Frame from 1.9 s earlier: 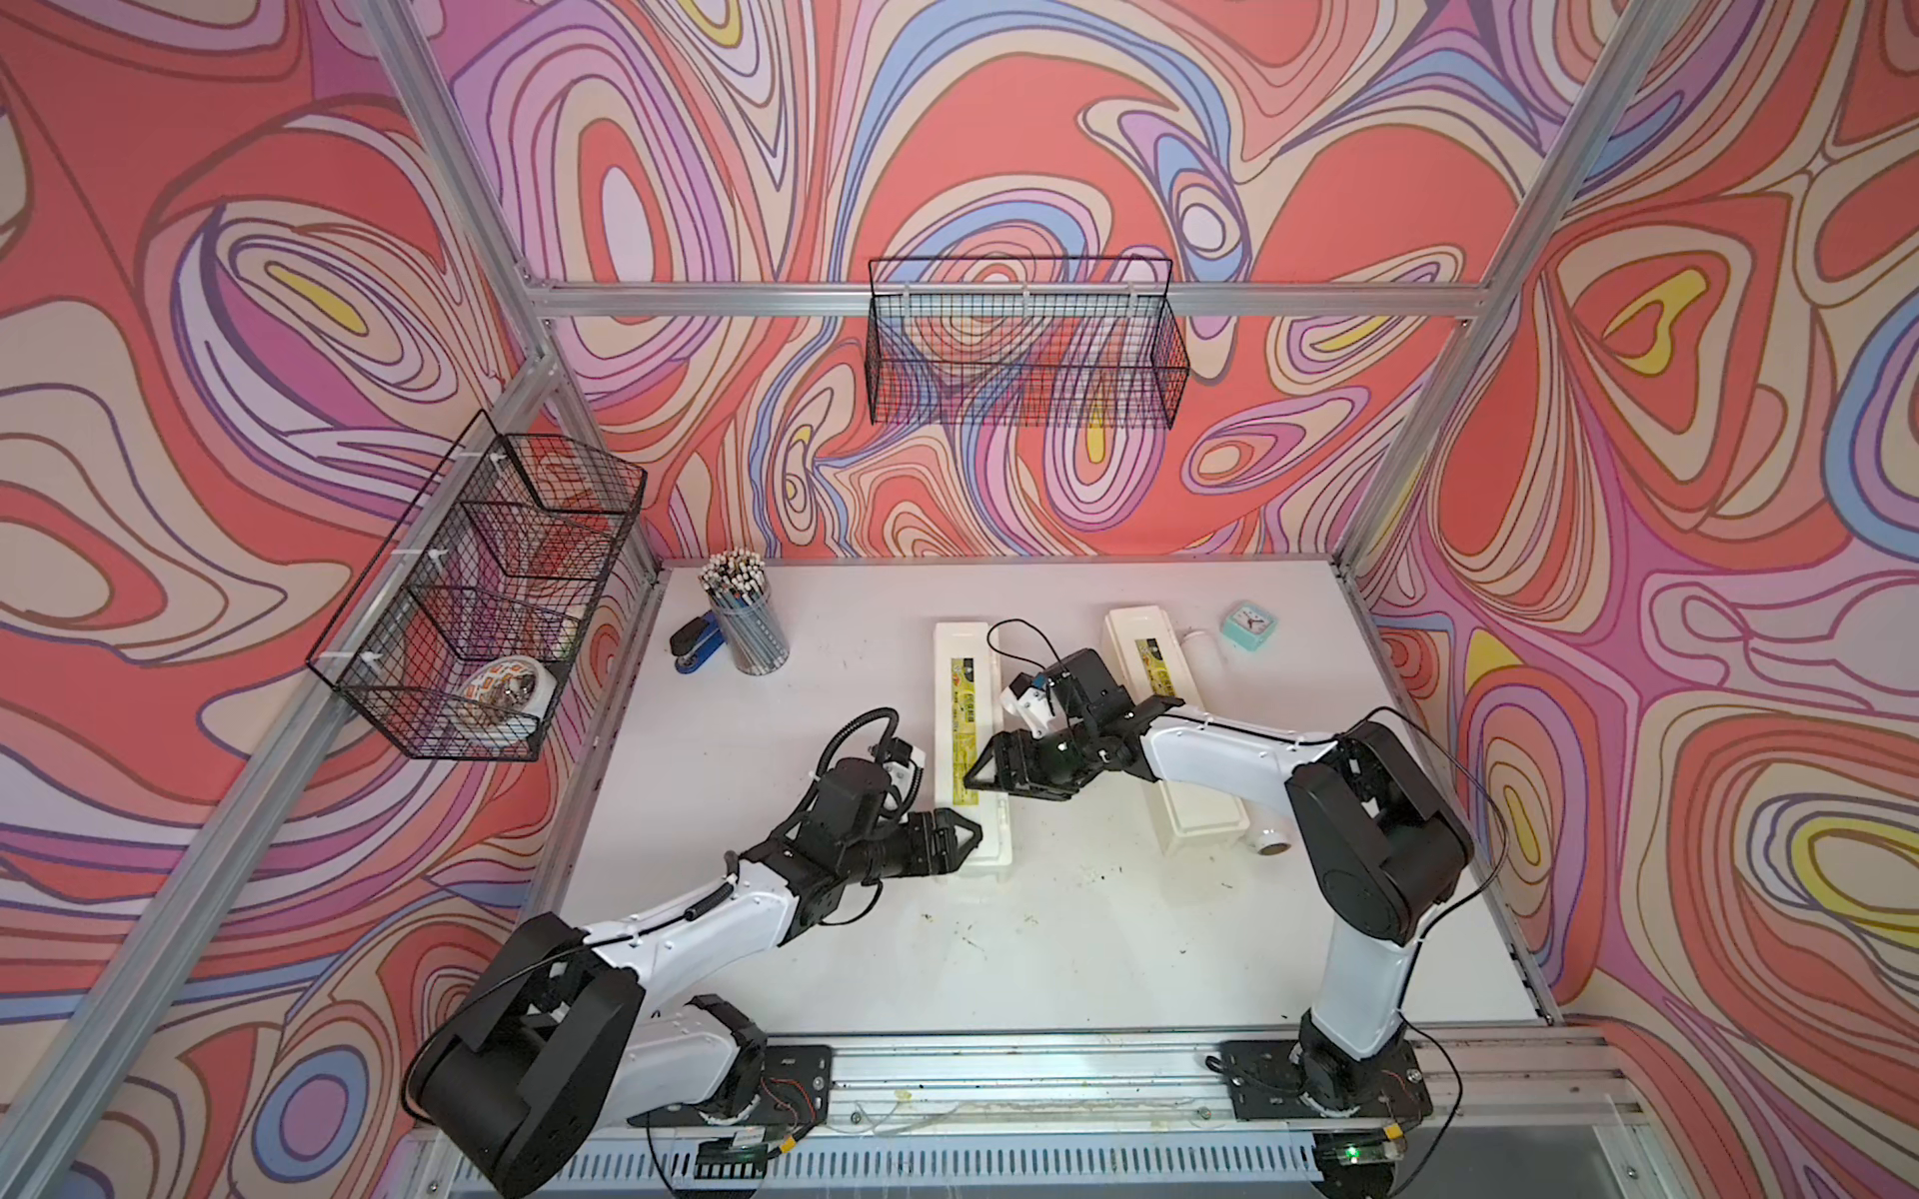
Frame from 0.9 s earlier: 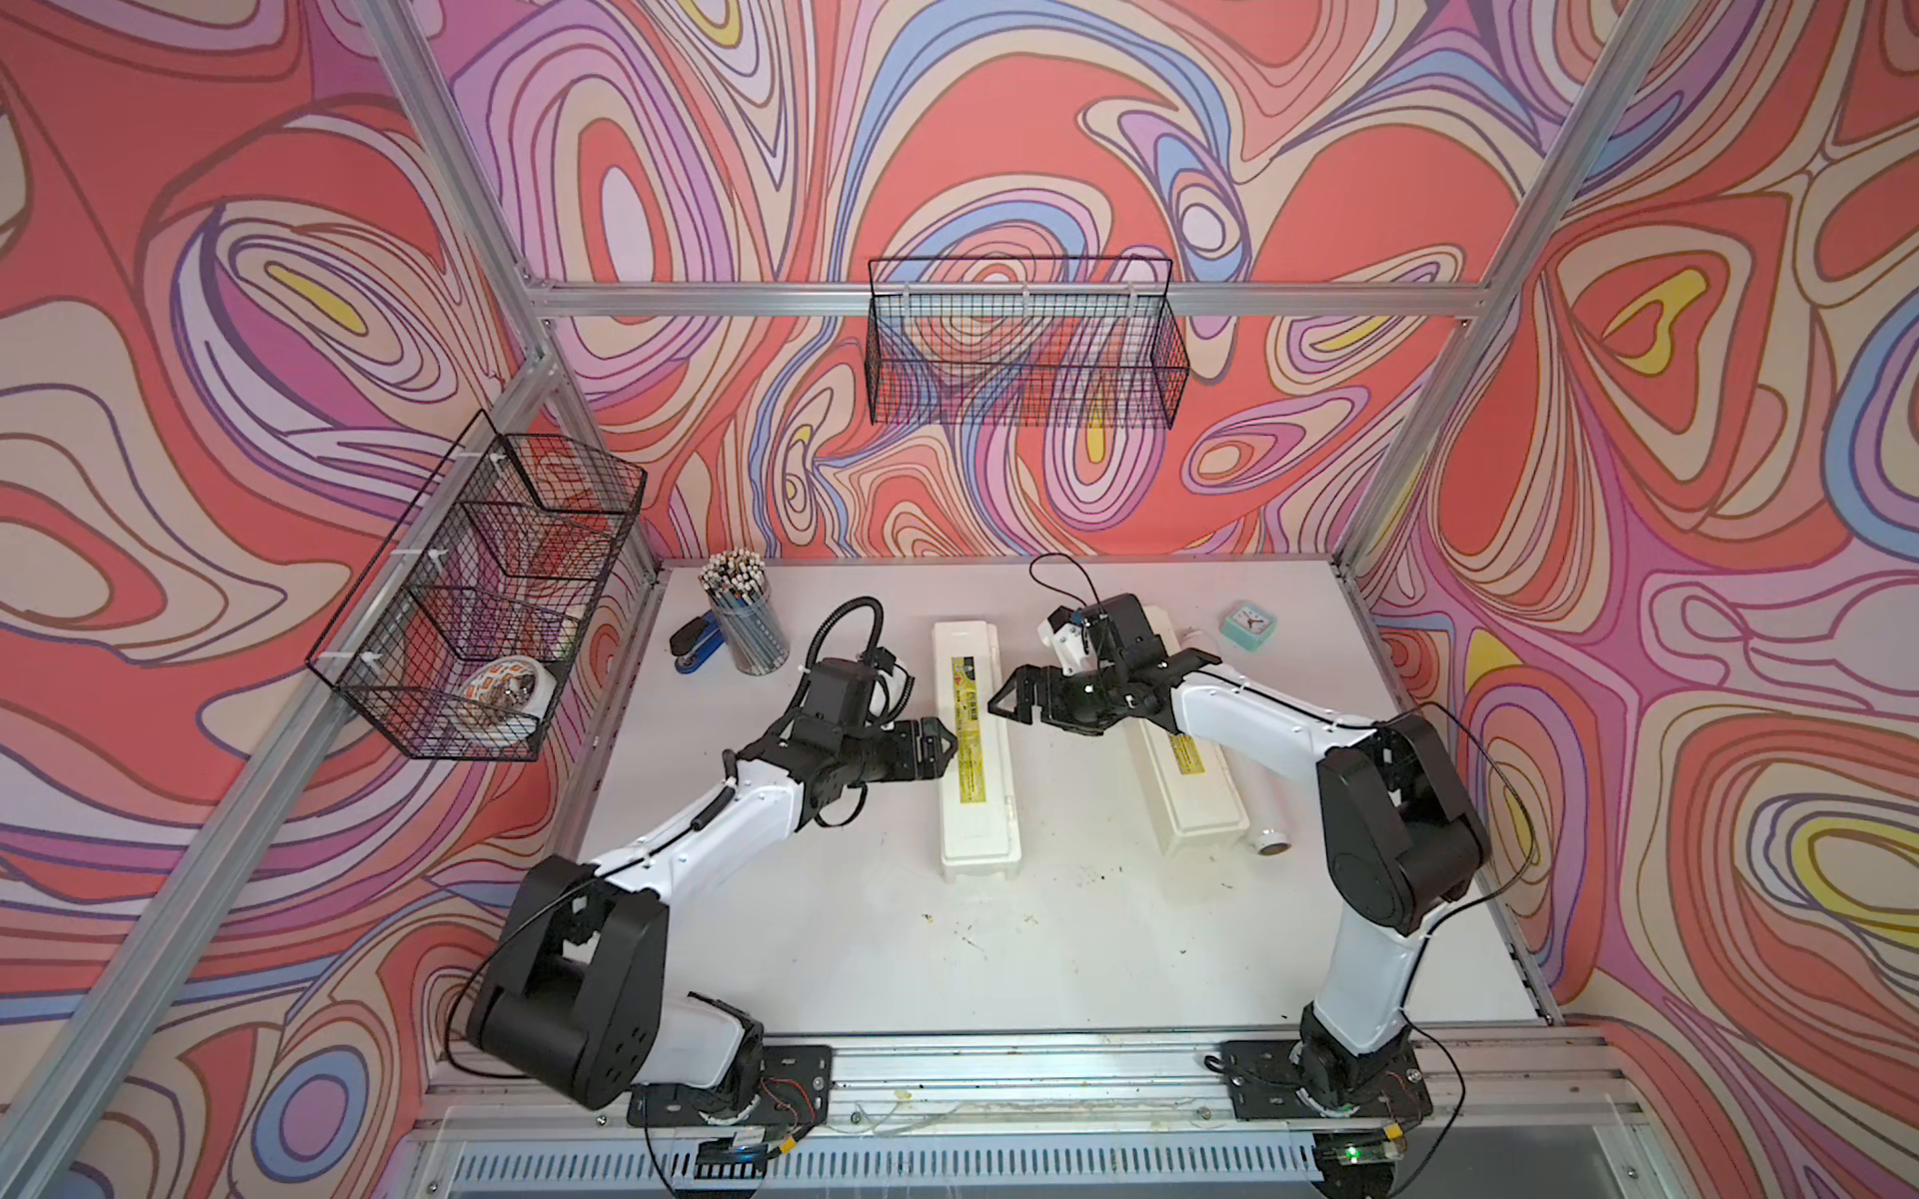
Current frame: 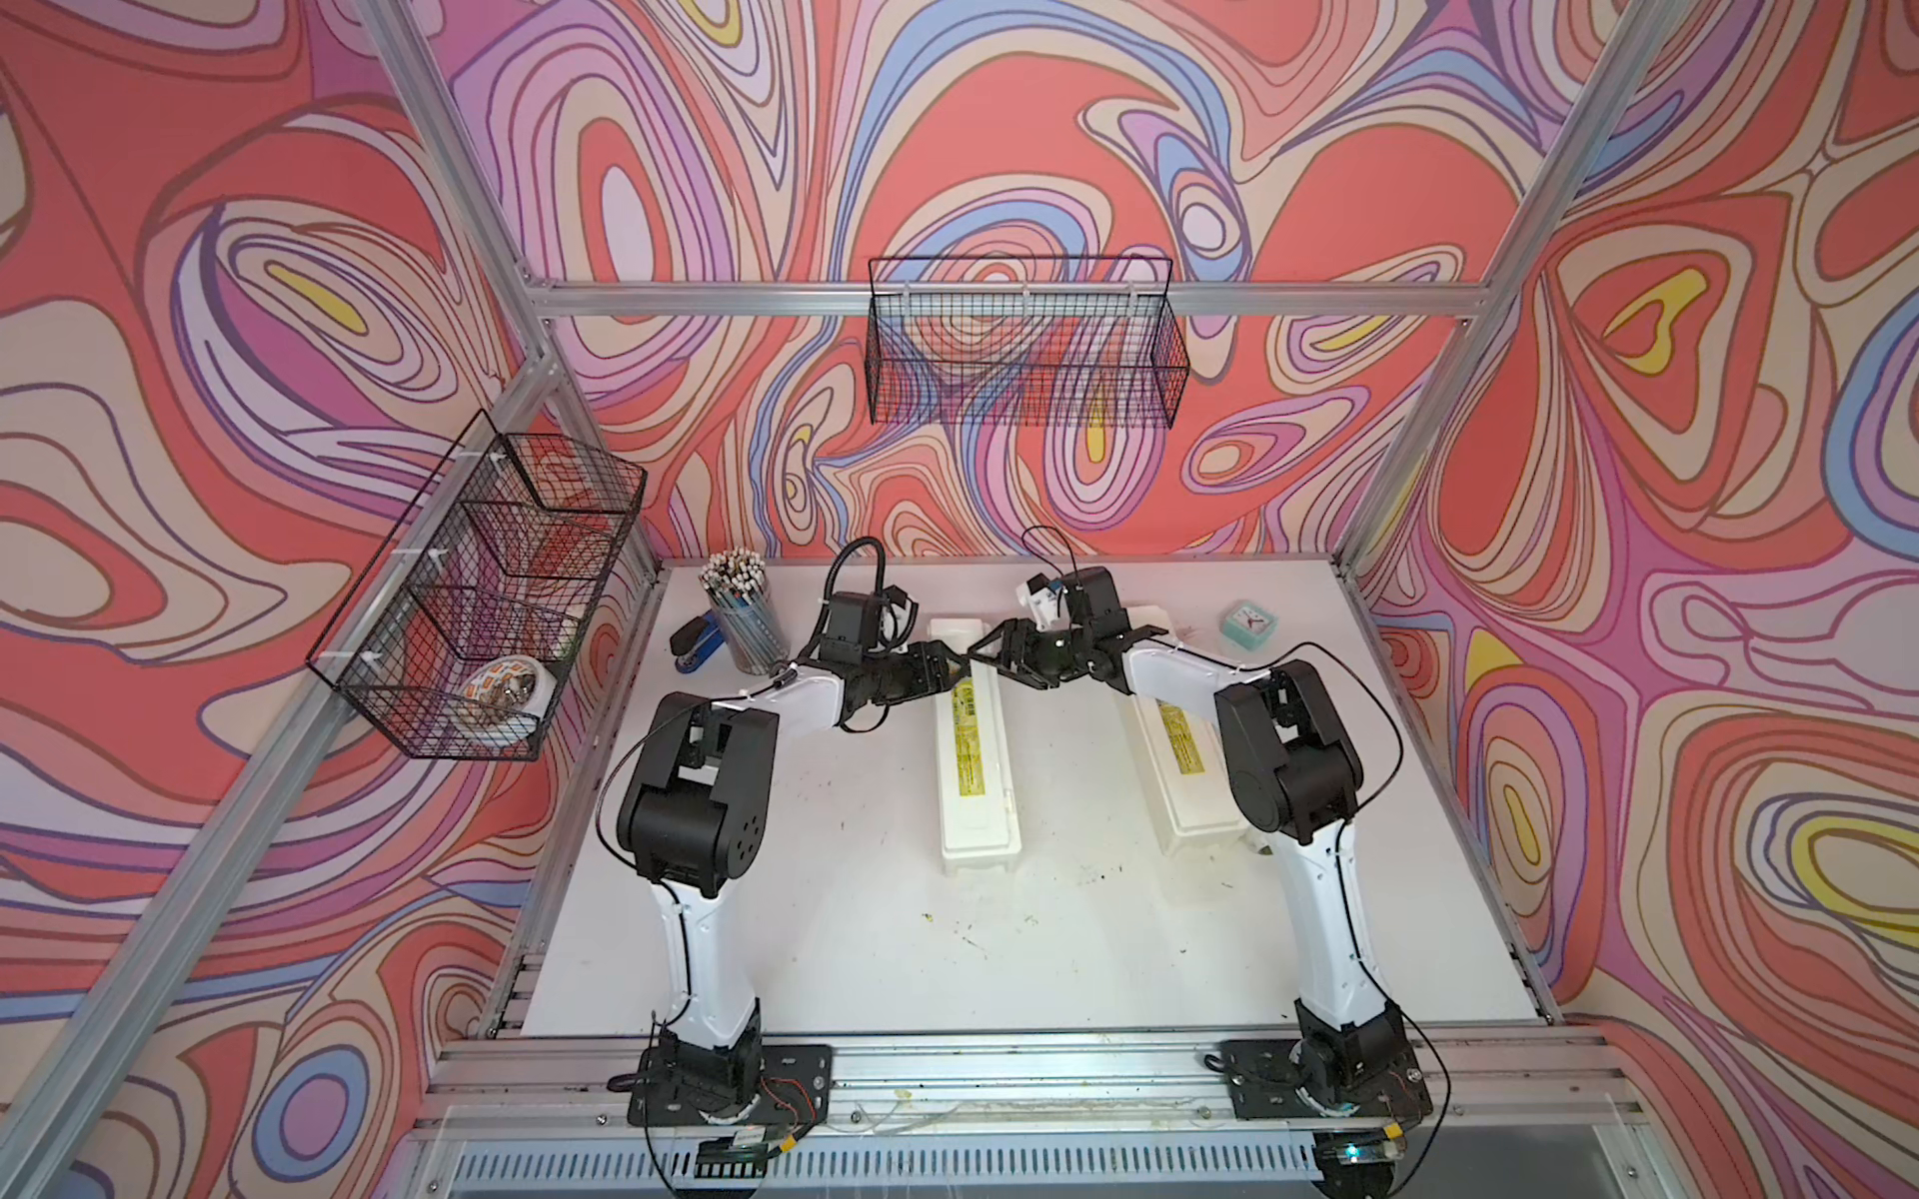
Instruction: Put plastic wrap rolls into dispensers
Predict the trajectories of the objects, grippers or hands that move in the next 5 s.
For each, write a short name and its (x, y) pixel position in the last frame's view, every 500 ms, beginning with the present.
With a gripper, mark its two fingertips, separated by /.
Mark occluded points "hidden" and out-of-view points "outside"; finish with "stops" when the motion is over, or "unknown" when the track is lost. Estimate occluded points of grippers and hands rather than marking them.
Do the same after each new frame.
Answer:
robot's left gripper: (933, 678)/(967, 669) (926, 661)/(961, 653) (924, 664)/(950, 654) (879, 638)/(927, 625) (835, 710)/(888, 695) (828, 719)/(881, 705) (833, 723)/(880, 710) (909, 712)/(918, 711) (923, 706)/(930, 705) (958, 659)/(968, 657) (939, 689)/(970, 687)
robot's right gripper: (968, 656)/(990, 670) (964, 655)/(985, 667) (957, 658)/(987, 671) (961, 641)/(1015, 649) (925, 710)/(987, 706) (931, 712)/(990, 709) (931, 716)/(985, 711) (925, 721)/(978, 720) (930, 715)/(980, 717) (953, 688)/(1017, 686) (999, 692)/(1060, 687)

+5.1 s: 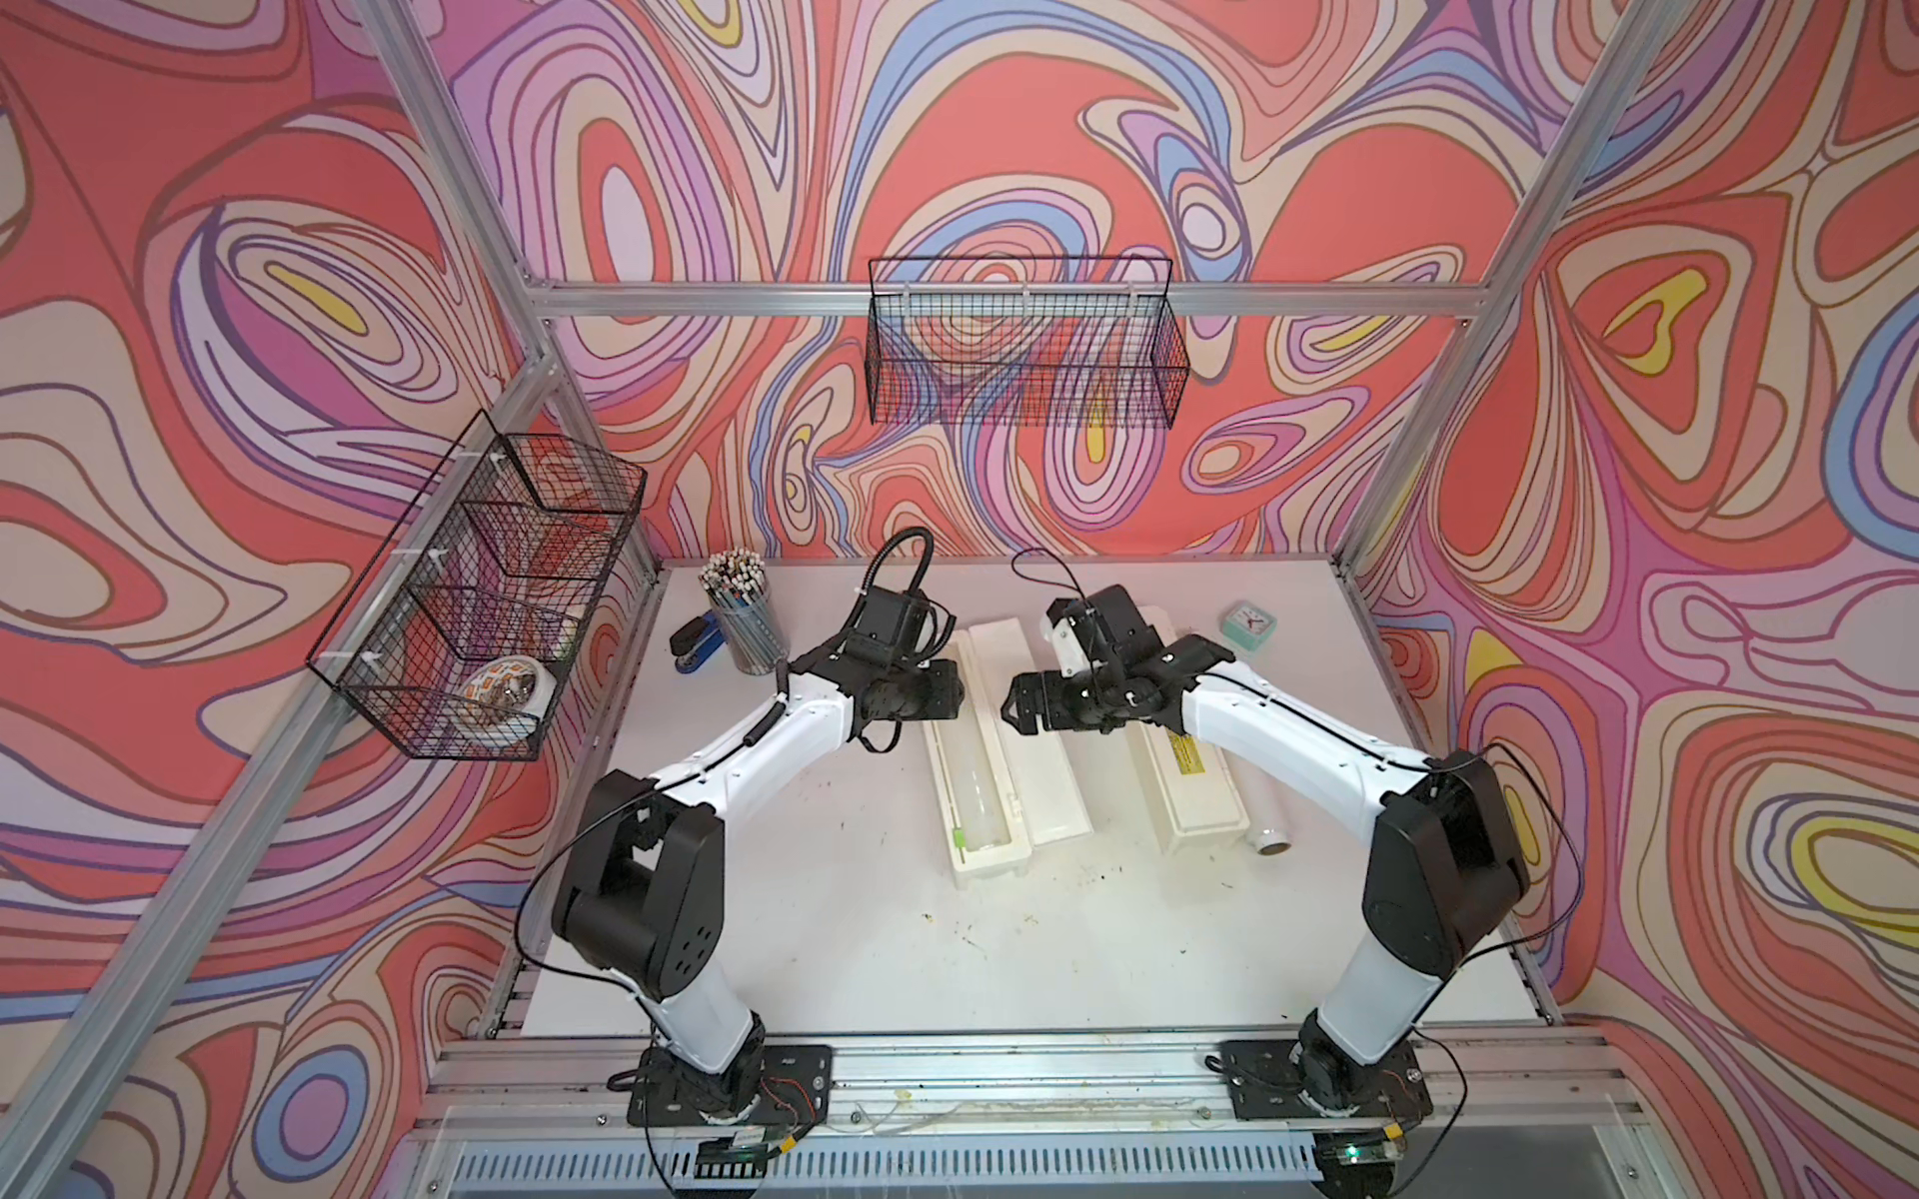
white dispenser with hinged lid: (998, 743) (990, 745) (931, 734) (882, 722) stops
cream dispenser base: (1172, 728) (1172, 728) (1172, 728) (1172, 728) (1172, 728) (1169, 726) (1158, 718) (1140, 709) (1102, 690) (1075, 684) (1067, 703)
detachable dispenser lid with yellow label: (1172, 719) (1172, 719) (1172, 719) (1172, 719) (1172, 719) (1170, 716) (1160, 706) (1143, 697) (1124, 675) (1108, 667) (1100, 687)
robot's left gripper: (930, 694)/(963, 692) (901, 754)/(936, 750) (848, 731)/(883, 723) (838, 690)/(877, 683) (921, 665)/(957, 666) (927, 655)/(963, 656) (932, 647)/(970, 649) (931, 645)/(981, 650) (893, 614)/(952, 639) (946, 619)/(976, 667) (952, 618)/(974, 674)
robot's right gripper: (1003, 712)/(1064, 708) (997, 754)/(1049, 763) (918, 752)/(961, 768) (907, 720)/(970, 725) (1082, 626)/(1156, 627) (1124, 652)/(1190, 655) (1103, 642)/(1165, 644) (1092, 642)/(1147, 644) (1043, 603)/(1086, 600) (1012, 640)/(1035, 607) (1003, 687)/(1010, 638)

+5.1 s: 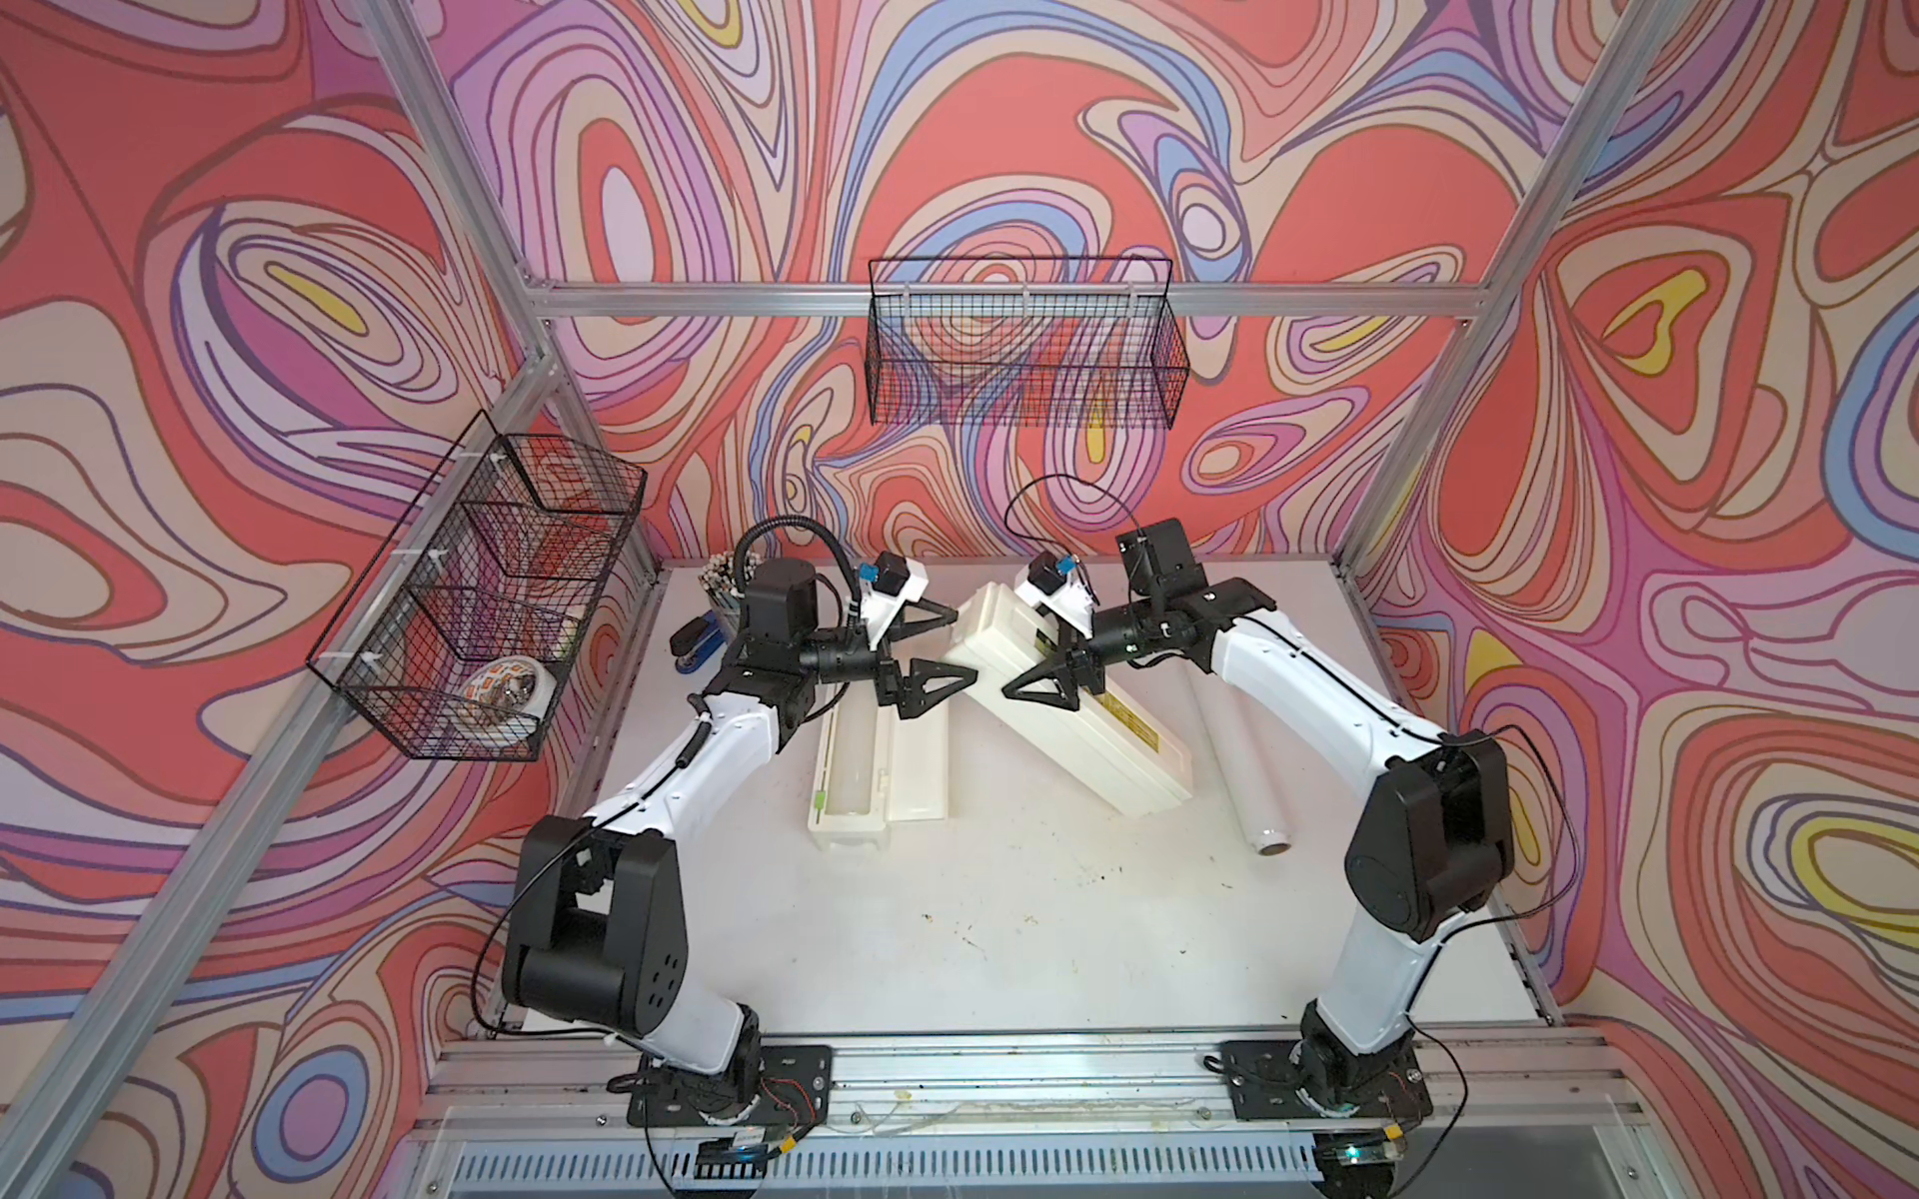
robot's left gripper: (957, 617)/(976, 674) (977, 612)/(994, 675) (947, 603)/(975, 669) (981, 628)/(996, 690) (997, 628)/(1007, 685) (999, 629)/(1009, 681) (1001, 629)/(1012, 682) (1005, 642)/(1013, 696) (1008, 652)/(1015, 709) (1019, 652)/(1028, 710) (1023, 652)/(1032, 707)

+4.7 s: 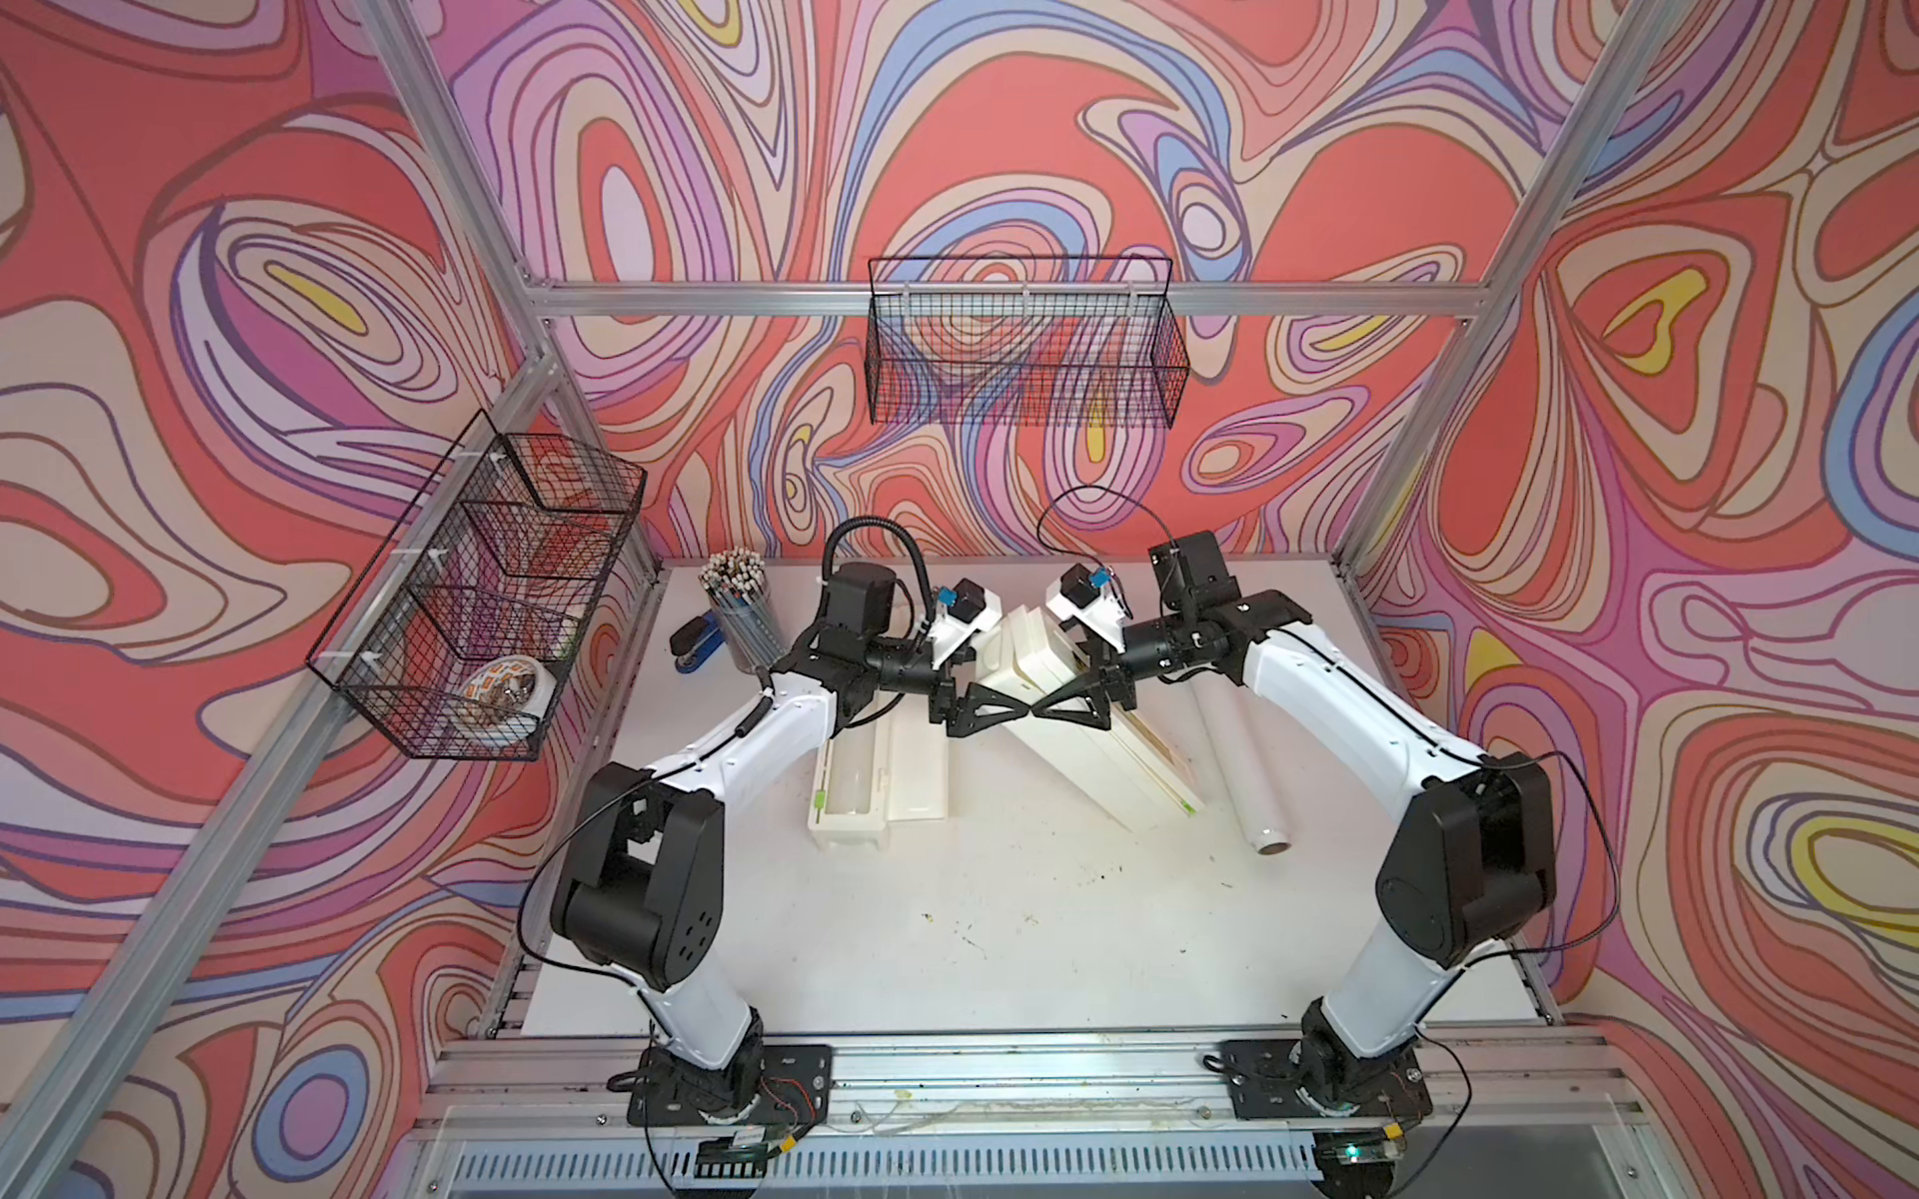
cream dispenser base: (1073, 725) (1073, 725) (1076, 725) (1076, 725) (1074, 725) (1076, 725) (1074, 724) (1063, 716) (1050, 692) (1028, 629) (1011, 656)
detachable dispenser lid with yellow label: (1109, 710) (1109, 710) (1116, 710) (1115, 711) (1110, 713) (1112, 713) (1112, 709) (1127, 704) (1133, 701) (1163, 713) (1151, 746)
robot's left gripper: (1021, 652)/(1030, 708) (1020, 651)/(1029, 705) (1008, 658)/(1017, 713) (1005, 660)/(1015, 714) (1014, 657)/(1023, 716) (1020, 653)/(1027, 712) (1024, 646)/(1030, 703) (1013, 656)/(1020, 713) (989, 641)/(1005, 700) (965, 619)/(1012, 667) (969, 660)/(1034, 688)
robot's right gripper: (1032, 710)/(1034, 654) (1027, 705)/(1025, 654) (1028, 695)/(1029, 645) (1027, 690)/(1030, 643) (1038, 707)/(1036, 652) (1040, 705)/(1041, 652) (1034, 703)/(1033, 652) (1037, 693)/(1041, 642) (1059, 651)/(1081, 617) (1090, 626)/(1142, 618) (1104, 665)/(1161, 677)

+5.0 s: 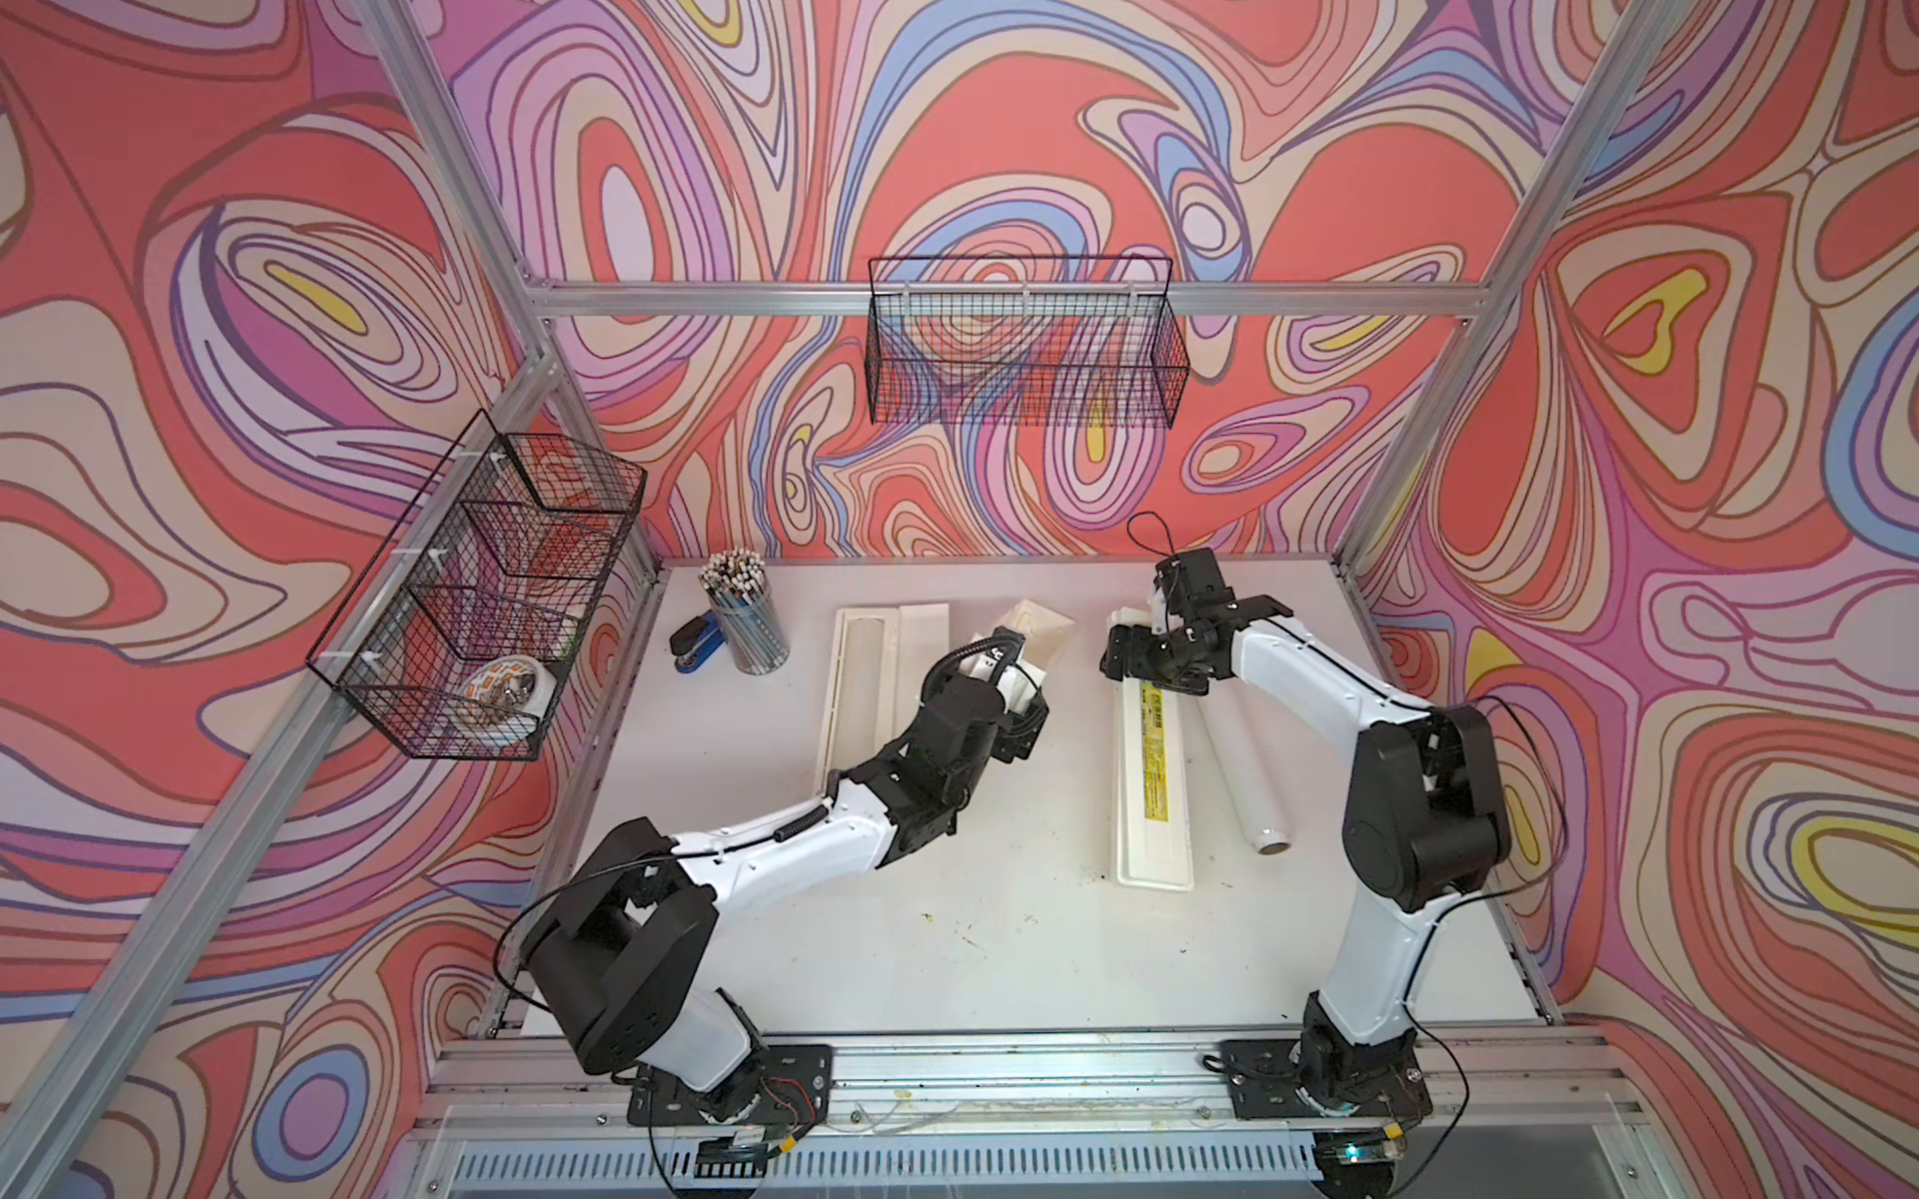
white dispenser with hinged lid: (882, 722) (882, 722) (882, 722) (882, 722) (882, 722) (882, 722) (882, 722) (881, 736) (891, 758) (855, 788) (855, 791)
cream dispenser base: (1011, 656) (1031, 689) (1037, 701) (1040, 707) (1040, 707) (1040, 707) (1039, 709) (1032, 723) (1050, 743) stops
plastic wrap roll: (1235, 740) (1235, 740) (1235, 740) (1235, 740) (1235, 740) (1235, 740) (1228, 742) (1211, 731) (1163, 668) (1059, 704) (1046, 737)
robot's left gripper: (969, 660)/(1034, 688) (987, 738)/(1054, 756) (992, 785)/(1057, 793) (984, 823)/(1055, 854) (1014, 773)/(1079, 822) (986, 668)/(1039, 688) (999, 717)/(1019, 720) (1001, 759)/(1009, 758) (1000, 780)/(1035, 778) (963, 698)/(1013, 705) (961, 693)/(1010, 705)
robot's right gripper: (1104, 665)/(1161, 677) (1098, 677)/(1154, 686) (1094, 680)/(1149, 686) (1091, 681)/(1153, 686) (1102, 653)/(1167, 655) (1196, 672)/(1264, 677) (1196, 725)/(1238, 728) (1192, 718)/(1230, 724) (1137, 643)/(1175, 654) (1037, 663)/(1072, 676) (1026, 697)/(1062, 707)

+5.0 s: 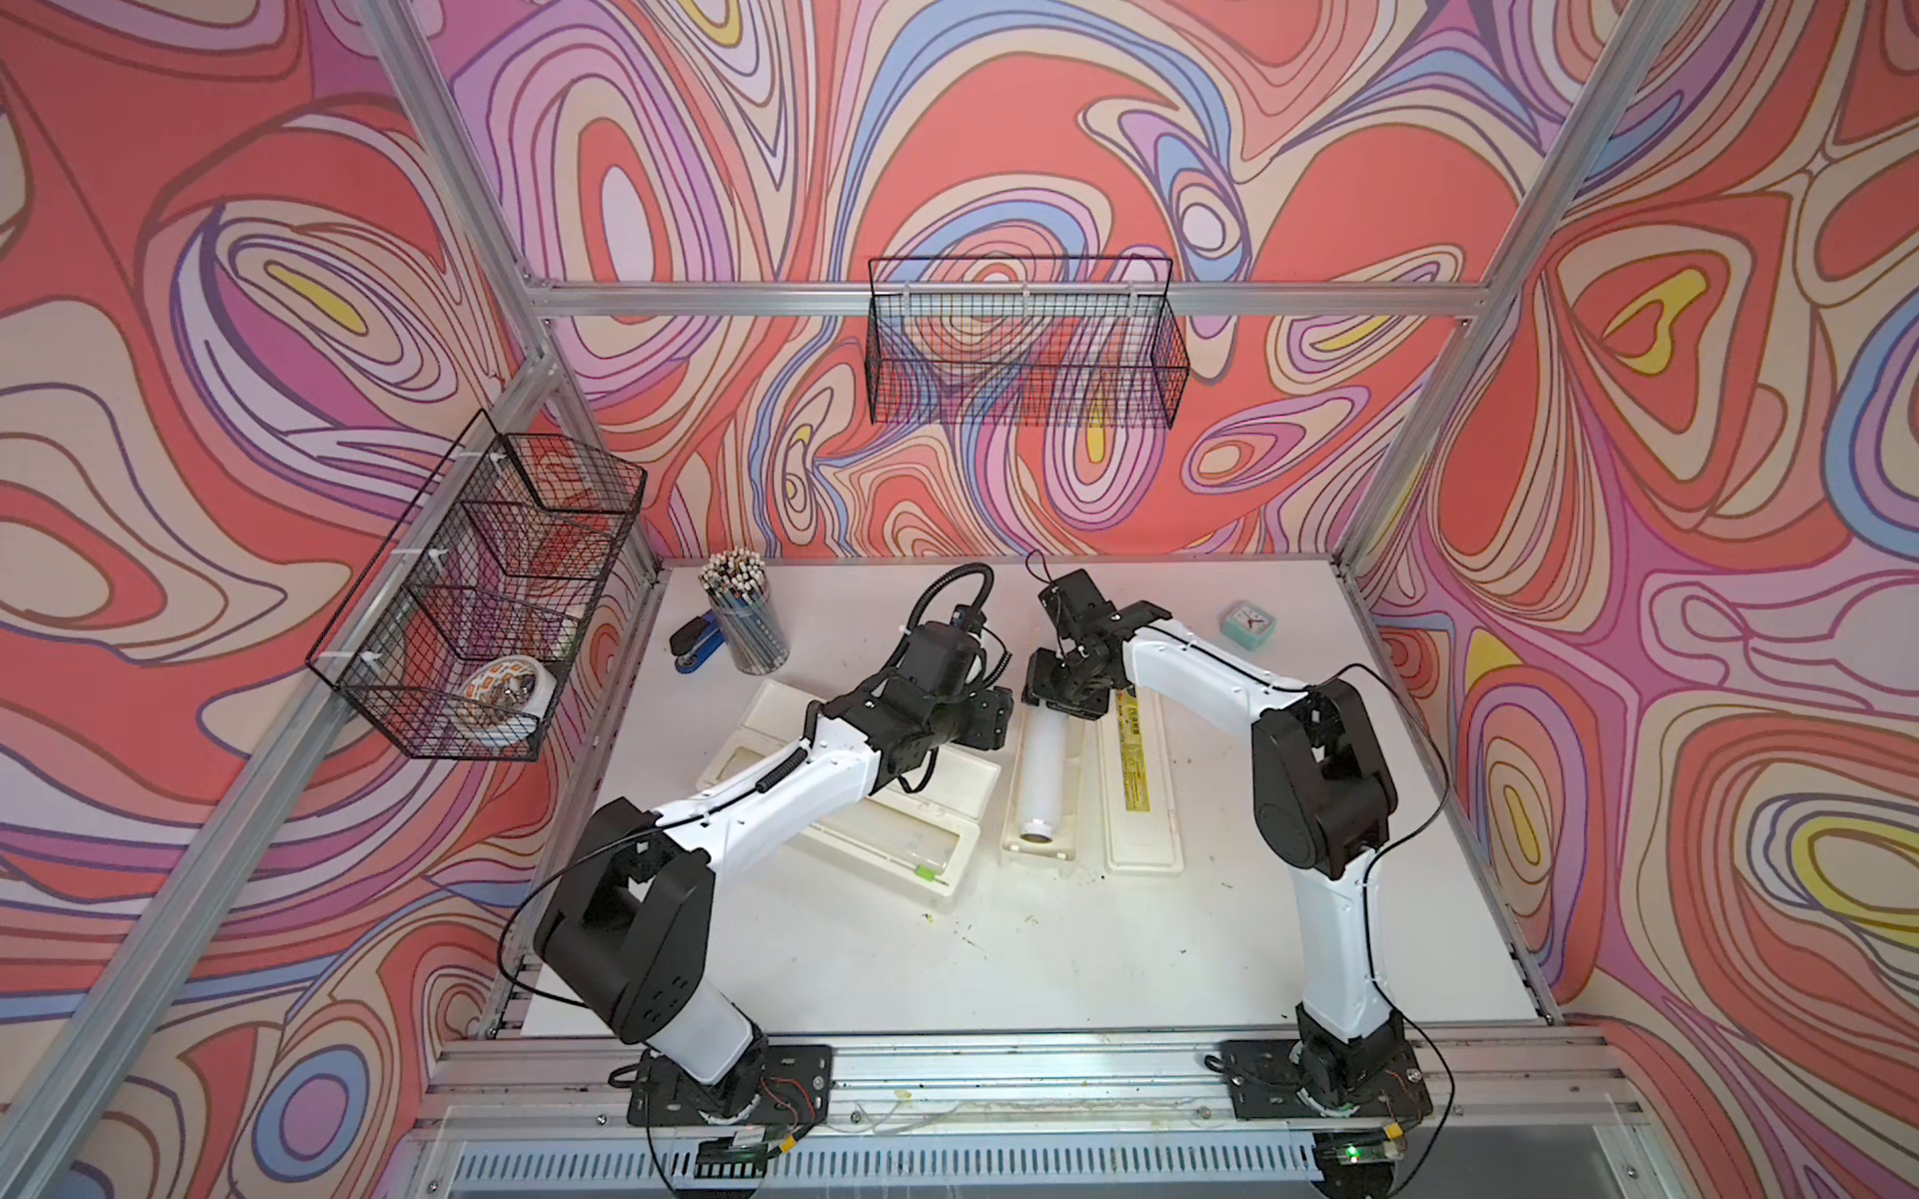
detachable dispenser lid with yellow label: (1133, 749) (1133, 749) (1133, 749) (1133, 749) (1133, 749) (1133, 749) (1132, 749) (1132, 748) (1142, 738) (1145, 732) (1176, 717)
plastic wrap roll: (1046, 737) (1049, 745) (1055, 748) (1061, 752) (1068, 758) stops
robot's left gripper: (961, 693)/(1010, 705) (959, 693)/(1008, 704) (958, 697)/(1007, 707) (958, 701)/(1007, 711) (959, 706)/(1008, 715) (983, 707)/(1028, 716) (1014, 727)/(1055, 732) (1013, 731)/(1052, 730) (1033, 747)/(1063, 747) (1044, 760)/(1076, 759) (1031, 698)/(1070, 701)
robot's right gripper: (1026, 697)/(1062, 707) (1031, 704)/(1068, 713) (1035, 703)/(1073, 713) (1047, 723)/(1086, 733) (1032, 725)/(1097, 741) (1041, 680)/(1111, 694) (1120, 709)/(1188, 727) (1097, 719)/(1162, 730) (1098, 708)/(1161, 705) (1099, 705)/(1158, 698) (1137, 687)/(1197, 686)

